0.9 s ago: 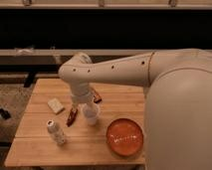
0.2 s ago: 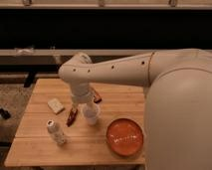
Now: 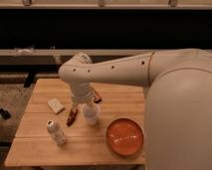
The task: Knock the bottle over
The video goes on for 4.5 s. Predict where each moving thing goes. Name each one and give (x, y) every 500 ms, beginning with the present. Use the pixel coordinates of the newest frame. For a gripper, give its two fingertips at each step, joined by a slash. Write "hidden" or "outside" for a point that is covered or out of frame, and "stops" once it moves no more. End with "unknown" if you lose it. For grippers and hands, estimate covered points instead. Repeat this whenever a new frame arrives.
white patterned bottle: (57, 133) (57, 133) (57, 133) (57, 133) (57, 133) (57, 133) (57, 133) (57, 133) (58, 132) (61, 131)
robot's right gripper: (75, 112)/(96, 109) (75, 112)/(96, 109) (75, 112)/(96, 109) (75, 112)/(95, 109) (57, 121)/(80, 114) (34, 139)/(59, 126) (32, 136)/(56, 123) (41, 129)/(64, 118) (48, 130)/(70, 119) (55, 122)/(75, 112)

